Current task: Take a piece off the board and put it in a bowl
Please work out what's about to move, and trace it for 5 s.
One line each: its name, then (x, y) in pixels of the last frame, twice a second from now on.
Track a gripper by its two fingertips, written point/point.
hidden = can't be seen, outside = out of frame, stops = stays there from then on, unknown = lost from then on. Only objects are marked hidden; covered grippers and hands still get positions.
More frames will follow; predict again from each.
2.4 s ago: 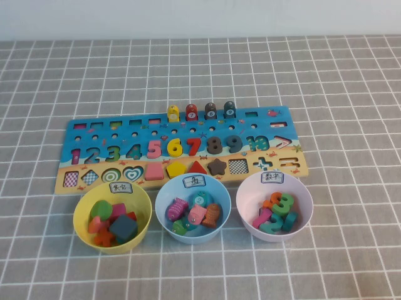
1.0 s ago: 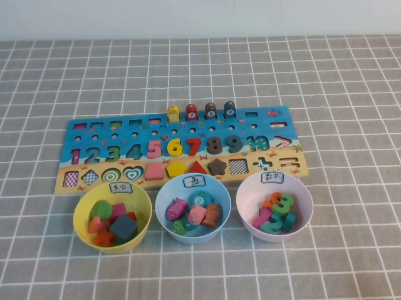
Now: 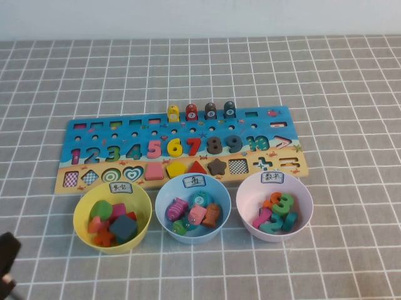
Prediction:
robot's left gripper: (15, 243)/(15, 243) (60, 192)/(60, 192) (137, 144)/(137, 144) (151, 137)/(151, 137) (148, 146)/(165, 148) (151, 139)/(169, 140) (153, 143)/(171, 144) (151, 141)/(169, 142) (151, 147)/(169, 148) (154, 147)/(167, 148) (156, 148)/(167, 148)

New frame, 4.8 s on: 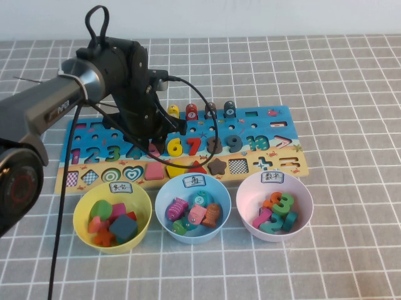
pink number 5 piece: (154, 149) (154, 149) (151, 144) hidden hidden hidden hidden hidden (262, 211) (267, 215) (266, 217)
robot's left gripper: (155, 147)/(167, 148) (156, 148)/(167, 148) (154, 142)/(164, 142) (156, 116)/(167, 117) (133, 113)/(146, 115) (126, 187)/(137, 192) (213, 215)/(223, 224) (259, 208)/(269, 214) (273, 205)/(284, 211) (276, 211)/(286, 217) (276, 211)/(289, 219)

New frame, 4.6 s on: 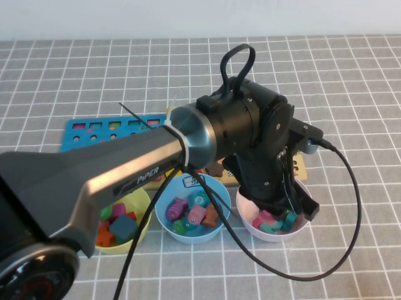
robot's left gripper: (277, 210)/(288, 216) (274, 210)/(291, 220) (275, 181)/(291, 191) (224, 155)/(224, 156) (163, 198)/(163, 198) (163, 191)/(163, 191) outside outside outside stops

